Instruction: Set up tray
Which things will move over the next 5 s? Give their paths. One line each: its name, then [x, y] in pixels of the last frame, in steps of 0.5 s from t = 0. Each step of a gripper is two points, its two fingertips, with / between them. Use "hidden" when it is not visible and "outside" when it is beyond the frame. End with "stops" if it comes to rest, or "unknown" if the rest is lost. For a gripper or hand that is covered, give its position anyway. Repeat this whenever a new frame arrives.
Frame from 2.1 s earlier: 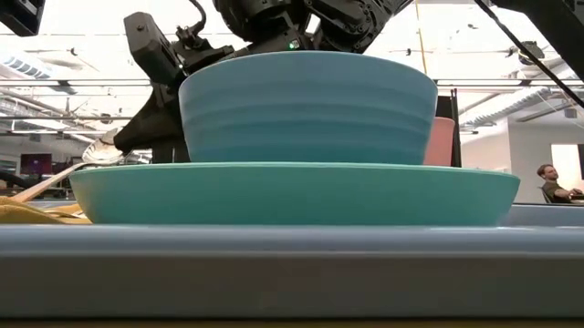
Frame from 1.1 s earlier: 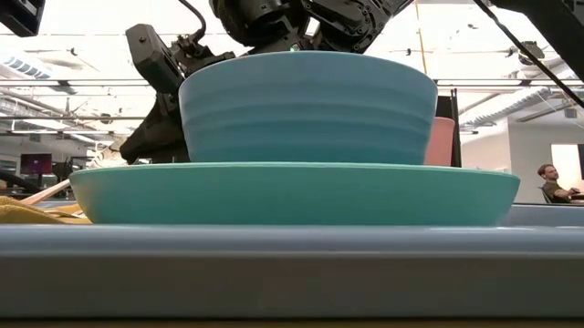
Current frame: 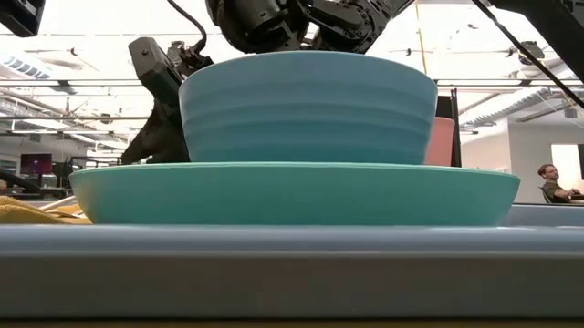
metal spoon: [90, 193] [92, 197] [102, 210] stops
robot's right gripper: [128, 162]/[143, 172] [127, 161]/[144, 172] [125, 154]/[147, 169] [148, 103]/[161, 115] [165, 124]/[165, 125] [266, 51]/[266, 51] [434, 62]/[434, 75] [510, 112]/[511, 129] [497, 157]/[512, 174] [470, 168]/[490, 190] [463, 177]/[485, 195]

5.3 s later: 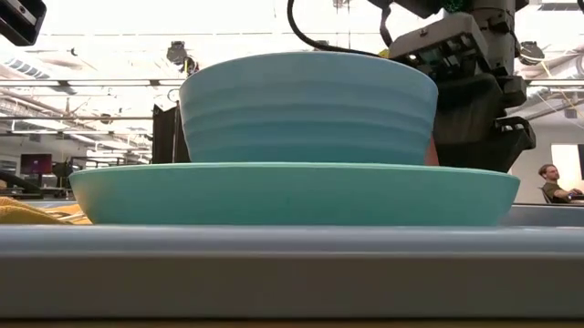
teal plate: [295, 194] [309, 195] [317, 195] [360, 196] stops
blue ribbed bowl: [308, 118] [321, 119] [328, 120] [362, 122] [367, 122] [363, 121] stops
robot's left gripper: outside outside outside outside outside outside outside outside [138, 18]/[138, 6] [191, 90]/[194, 80] [187, 136]/[193, 132]
robot's right gripper: [465, 186]/[486, 202] [473, 193]/[494, 205] [485, 194]/[506, 205] [507, 194]/[530, 205] [499, 178]/[520, 197] [490, 139]/[512, 165] [456, 77]/[478, 113] outside/[337, 42] outside/[276, 6] outside/[271, 9] [272, 8]/[275, 25]

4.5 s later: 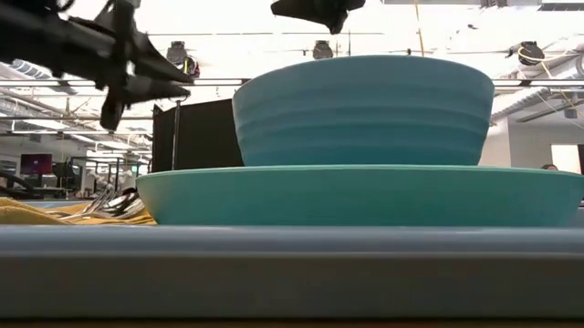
robot's left gripper: [191, 90]/[194, 80] [187, 136]/[193, 132] [169, 155]/[176, 151] [166, 183]/[181, 179] [157, 201]/[176, 199] [162, 205]/[178, 203] [159, 218]/[173, 217] [161, 217]/[166, 217] [162, 214]/[168, 214] [165, 195]/[170, 195] [170, 186]/[175, 185]
robot's right gripper: outside/[271, 9] [272, 8]/[275, 25] [306, 19]/[306, 36] [330, 6]/[330, 27] stops

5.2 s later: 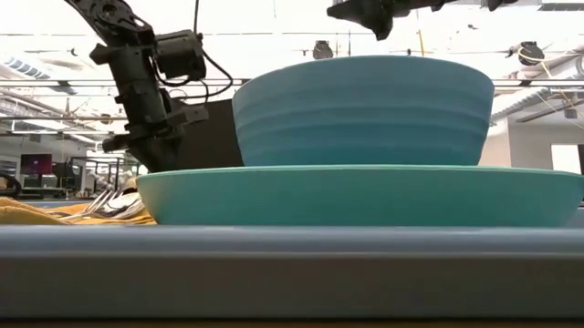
knife with cream handle: [166, 184] [161, 153] [146, 108] [127, 112] [87, 133] [67, 154] [65, 177] [64, 186] [65, 211] [80, 218] [88, 217]
robot's left gripper: [170, 185]/[175, 184] [161, 160]/[168, 156] [153, 119]/[161, 111] [150, 128]/[159, 116] [106, 147]/[120, 134] [76, 178]/[92, 167] [93, 186]/[108, 177] [85, 201]/[100, 192] [76, 235]/[93, 226] [84, 232]/[109, 218] [87, 231]/[142, 193]
robot's right gripper: outside/[325, 12] outside/[322, 4] outside outside outside outside stops

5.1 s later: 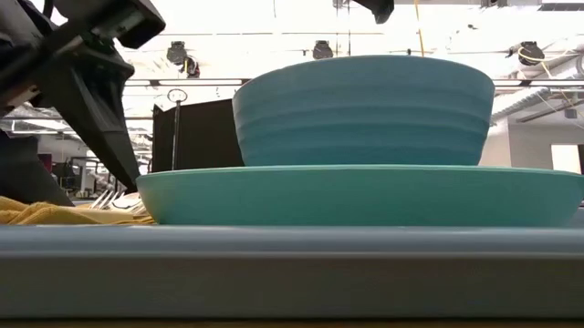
robot's left gripper: [86, 227]/[140, 188] [75, 215]/[112, 186] outside outside outside outside outside outside [51, 33]/[49, 32] [72, 71]/[65, 70] [75, 74]/[68, 73]
robot's right gripper: outside outside outside outside outside outside outside outside [516, 42]/[516, 42] [501, 63]/[501, 63] [501, 63]/[501, 63]

